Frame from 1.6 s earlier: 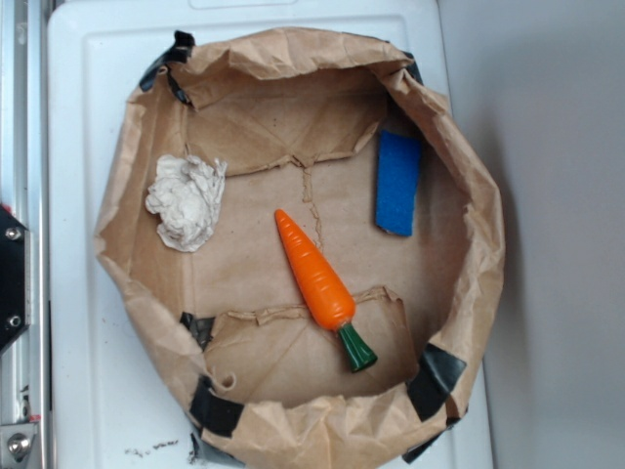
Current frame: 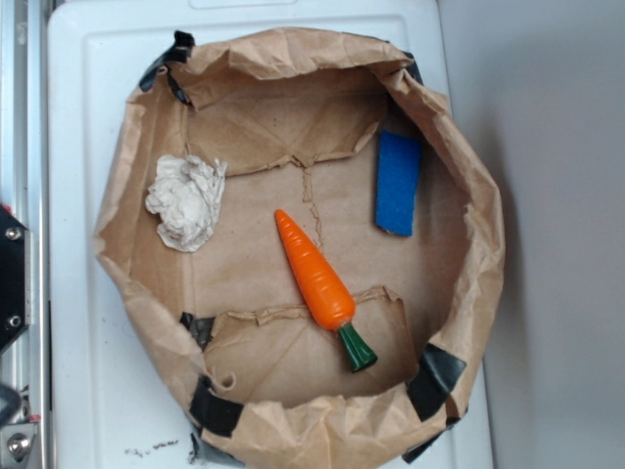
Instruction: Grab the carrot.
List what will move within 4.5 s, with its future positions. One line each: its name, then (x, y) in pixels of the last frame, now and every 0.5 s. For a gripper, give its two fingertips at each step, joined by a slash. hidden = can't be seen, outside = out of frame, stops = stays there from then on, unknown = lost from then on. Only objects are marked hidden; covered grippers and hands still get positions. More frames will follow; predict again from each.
orange toy carrot: (323, 288) (323, 288) (323, 288) (323, 288) (323, 288) (323, 288) (323, 288) (323, 286) (322, 276) (321, 266)
robot's right gripper: outside (92, 210)/(132, 358) (178, 225)/(129, 358) (158, 222)/(71, 336) (160, 222)/(73, 336) (351, 217)/(289, 310) (355, 220)/(294, 298) (342, 226)/(282, 294) (345, 287)/(293, 339) (343, 262)/(296, 316)

